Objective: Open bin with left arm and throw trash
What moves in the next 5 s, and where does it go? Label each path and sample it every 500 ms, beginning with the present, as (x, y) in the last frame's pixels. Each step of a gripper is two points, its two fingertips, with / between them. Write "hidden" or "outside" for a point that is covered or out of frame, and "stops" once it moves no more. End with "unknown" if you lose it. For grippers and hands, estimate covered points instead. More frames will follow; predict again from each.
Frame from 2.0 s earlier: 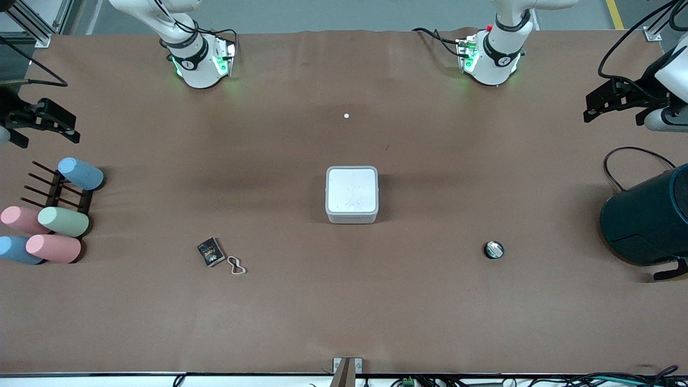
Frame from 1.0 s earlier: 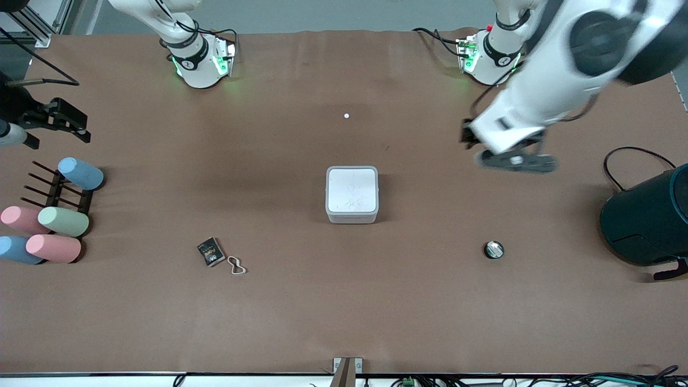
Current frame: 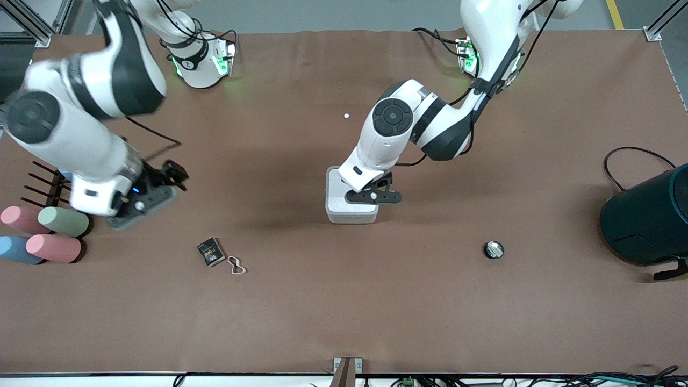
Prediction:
white rubber band: (237, 266) (237, 266) (237, 266) (237, 266) (237, 266) hidden hidden hidden (254, 255) (298, 229) (344, 189)
robot's left gripper: (360, 189)/(361, 189) (350, 191)/(351, 191) (354, 193)/(355, 193) (405, 191)/(408, 191) (469, 210)/(497, 215) (478, 224)/(511, 233) (489, 231)/(519, 241) (485, 242)/(515, 251) (483, 246)/(512, 255) (483, 247)/(505, 254) (485, 250)/(502, 256)
robot's right gripper: (148, 209)/(183, 188) (213, 242)/(235, 218) (215, 262)/(236, 238) (213, 272)/(238, 252) (217, 277)/(240, 261) (223, 274)/(238, 265) (226, 272)/(234, 268) (230, 271)/(232, 271) (249, 256)/(250, 255) (293, 225)/(294, 224) (342, 181)/(343, 180)

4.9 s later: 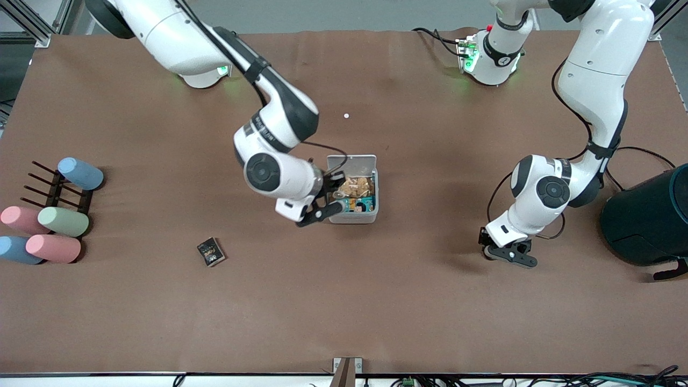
white rubber band: (341, 191) (357, 181) (356, 181) (353, 182) (353, 182) hidden hidden (353, 182) stops
small round black and silver object: (493, 249) (489, 246) hidden hidden hidden hidden hidden (365, 186) stops
robot's left gripper: (485, 249)/(502, 255) (485, 243)/(503, 250) (466, 226)/(485, 232) (399, 186)/(418, 186) (362, 171)/(380, 170) (354, 178)/(372, 176) (349, 183)/(379, 181) (367, 193)/(400, 191) (442, 174)/(482, 174) (517, 145)/(560, 147) (541, 122)/(585, 124)
robot's right gripper: (334, 188)/(336, 187) (354, 174)/(356, 173) (344, 181)/(360, 175) (308, 208)/(338, 198) (245, 242)/(275, 231) (211, 262)/(242, 249) (196, 273)/(224, 258) (194, 276)/(220, 258) (192, 278)/(217, 260) (197, 274)/(221, 256) (194, 271)/(217, 254)

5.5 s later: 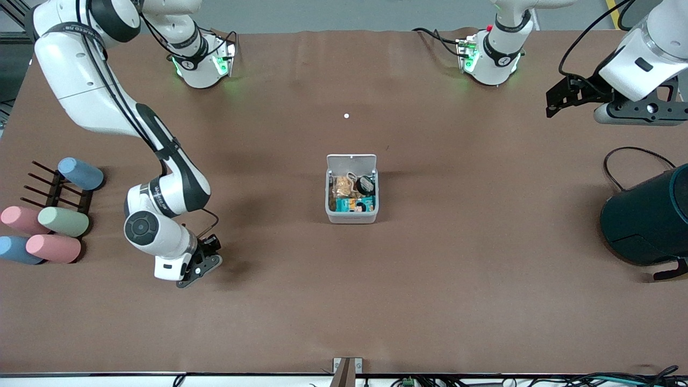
small black packet: (212, 249) (230, 242) (248, 235) (283, 217) (321, 198) (338, 190) (348, 188) (347, 193) stops
robot's left gripper: (548, 115)/(593, 117) (571, 120)/(616, 119) (573, 122)/(618, 122) (579, 129)/(626, 130) (582, 125)/(629, 128) (590, 126)/(638, 127) stops
robot's right gripper: (201, 264)/(215, 254) (207, 259)/(218, 252) (235, 247)/(245, 240) (286, 224)/(297, 220) (318, 203)/(330, 200) (332, 195)/(345, 193) (336, 194)/(357, 190) (326, 200)/(354, 194) (256, 228)/(285, 218) (173, 227)/(205, 214) (95, 192)/(131, 181)

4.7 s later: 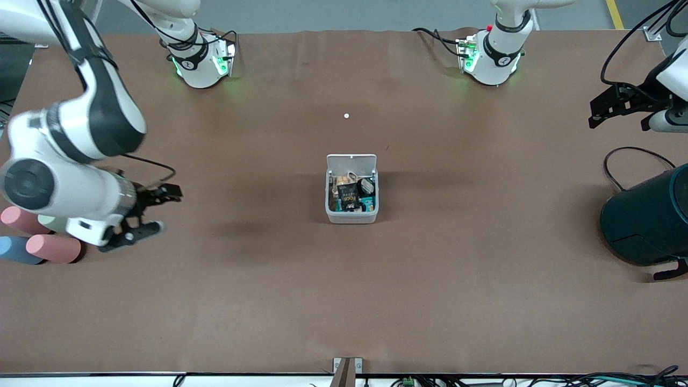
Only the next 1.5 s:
robot's right gripper: (145, 212)/(179, 199) (69, 184)/(107, 174) (34, 162)/(80, 151) (16, 140)/(67, 134)

